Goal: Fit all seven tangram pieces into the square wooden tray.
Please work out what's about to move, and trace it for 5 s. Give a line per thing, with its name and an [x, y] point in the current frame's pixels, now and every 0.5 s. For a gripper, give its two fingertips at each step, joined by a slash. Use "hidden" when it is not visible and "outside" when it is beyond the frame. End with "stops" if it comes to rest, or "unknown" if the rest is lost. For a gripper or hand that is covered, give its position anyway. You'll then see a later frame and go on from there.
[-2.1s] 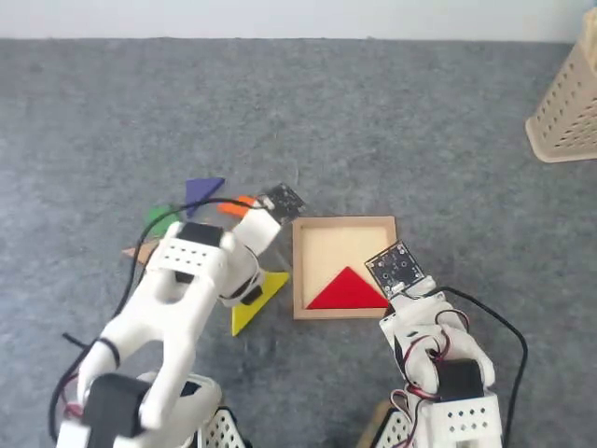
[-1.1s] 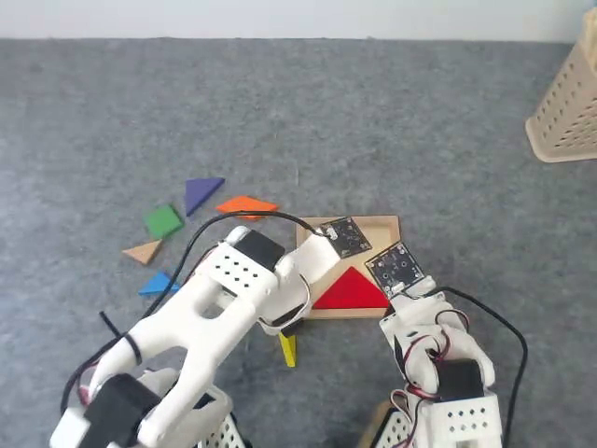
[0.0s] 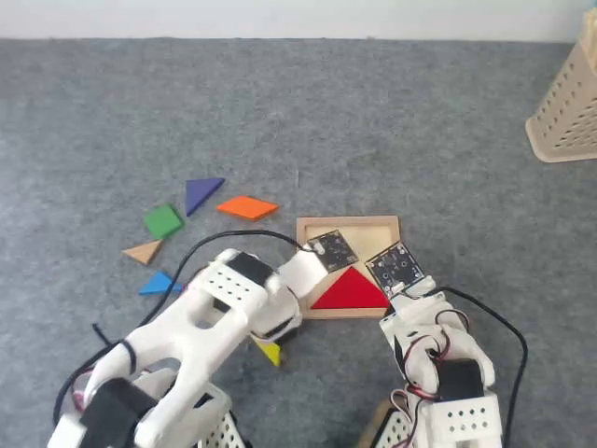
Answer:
large yellow triangle: [265, 325] [217, 304] [208, 300] [208, 300] [208, 300] [208, 300] [208, 300] [208, 299] [213, 293] [245, 272] [309, 245]
left gripper: [267, 326]/[274, 336] [216, 294]/[225, 303] [189, 284]/[199, 293] [176, 293]/[186, 302] [174, 287]/[197, 299] [178, 291]/[211, 309] [184, 295]/[218, 318] [194, 294]/[226, 318] [204, 288]/[230, 311] [237, 267]/[262, 287] [300, 243]/[326, 261]

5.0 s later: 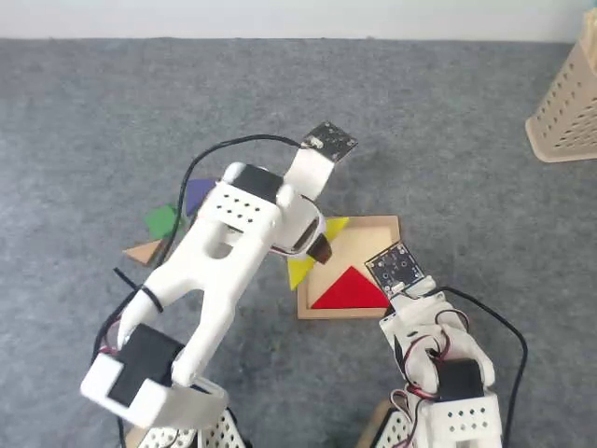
large yellow triangle: [309, 245] [321, 244] [326, 236] [364, 233] [381, 248] [386, 257] stops
left gripper: [300, 243]/[326, 261] [312, 242]/[340, 258] [318, 235]/[347, 246] [355, 234]/[384, 243] [370, 250]/[398, 257] [373, 255]/[405, 262] [295, 226]/[338, 228] [229, 215]/[278, 210] [204, 225]/[254, 215] [178, 236]/[231, 219] [168, 240]/[221, 221]
right gripper: [399, 311]/[388, 315] [399, 311]/[388, 315] [399, 311]/[388, 315] [399, 311]/[388, 315] [399, 311]/[388, 315] [399, 311]/[388, 315] [399, 311]/[388, 315] [406, 307]/[395, 311] [417, 300]/[406, 304] [428, 294]/[417, 298] [421, 257]/[410, 261]

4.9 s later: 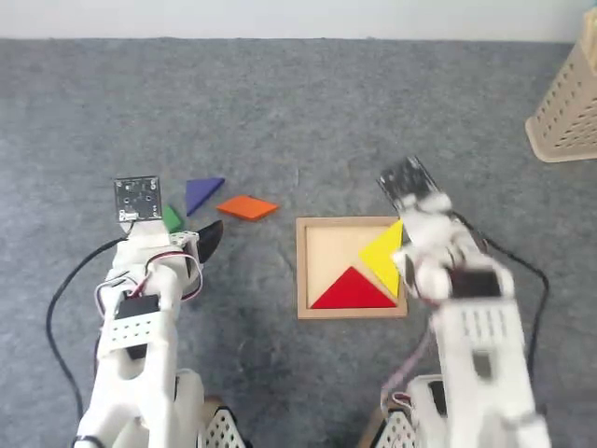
large yellow triangle: [386, 257] [386, 257] [377, 260] stops
left gripper: [168, 240]/[221, 221] [168, 240]/[221, 221] [168, 240]/[221, 221] [168, 240]/[221, 221] [172, 238]/[199, 231] [188, 234]/[213, 229] [188, 235]/[213, 230] [188, 235]/[213, 230] [188, 234]/[213, 230] [185, 226]/[214, 231] [192, 196]/[217, 209]
right gripper: [422, 260]/[410, 264] [416, 245]/[406, 247] [402, 250]/[393, 253] [415, 245]/[405, 247] [417, 261]/[407, 264] [372, 252]/[363, 257] [366, 256]/[356, 260] [389, 255]/[379, 259] [412, 254]/[401, 257] [435, 295]/[425, 298] [443, 304]/[433, 306]

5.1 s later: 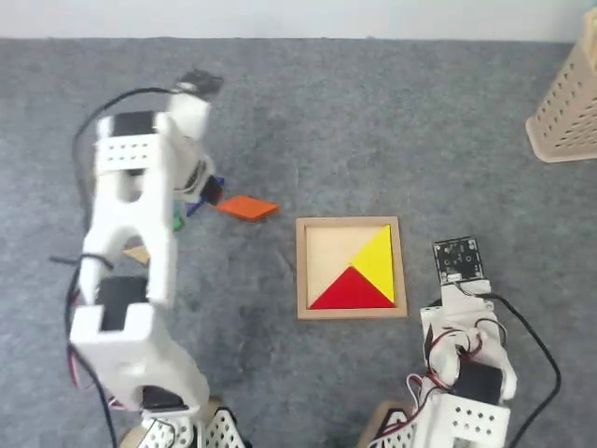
orange parallelogram: [247, 207] [247, 207] [247, 207] [247, 207] [257, 209] [277, 212] hidden hidden [347, 239] [343, 235] [339, 232]
left gripper: [194, 189]/[217, 203] [234, 198]/[243, 229] [240, 198]/[247, 228] [246, 198]/[250, 228] [252, 200]/[255, 224] [285, 207]/[291, 229] [335, 226]/[343, 247] [339, 228]/[345, 251] [343, 231]/[347, 255] [339, 227]/[346, 251] [334, 222]/[344, 244]

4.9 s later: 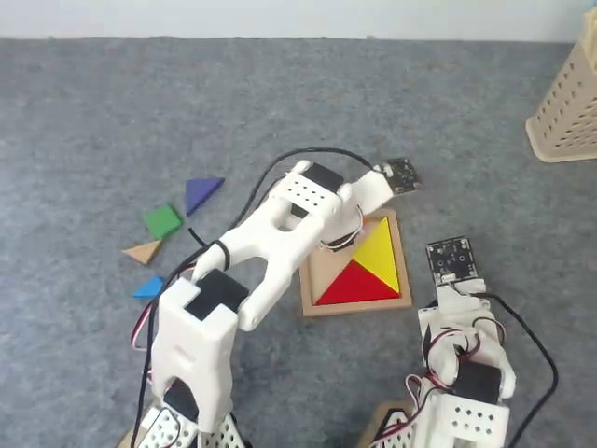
orange parallelogram: [340, 232] [337, 232] [336, 232] [339, 232] [350, 235] [351, 238] [353, 237] stops
left gripper: [335, 224]/[345, 247] [330, 215]/[340, 232] [327, 214]/[337, 226] [329, 226]/[338, 236] [346, 235]/[354, 245] [349, 229]/[357, 238] [339, 240]/[347, 249] [270, 233]/[281, 241] [186, 222]/[202, 226] [120, 217]/[142, 218] [130, 240]/[159, 234]

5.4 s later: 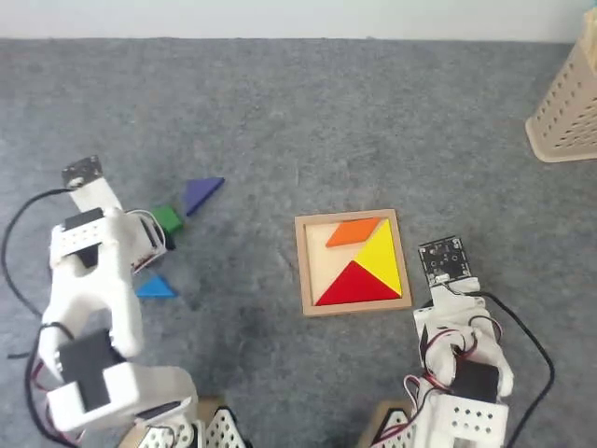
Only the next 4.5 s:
left gripper: [138, 259]/[173, 246] [133, 250]/[162, 246] [129, 246]/[146, 261] [135, 249]/[146, 275] [139, 250]/[150, 278] [137, 247]/[148, 273] [133, 241]/[145, 265] [128, 235]/[148, 251] [122, 229]/[156, 232] [118, 225]/[160, 220]

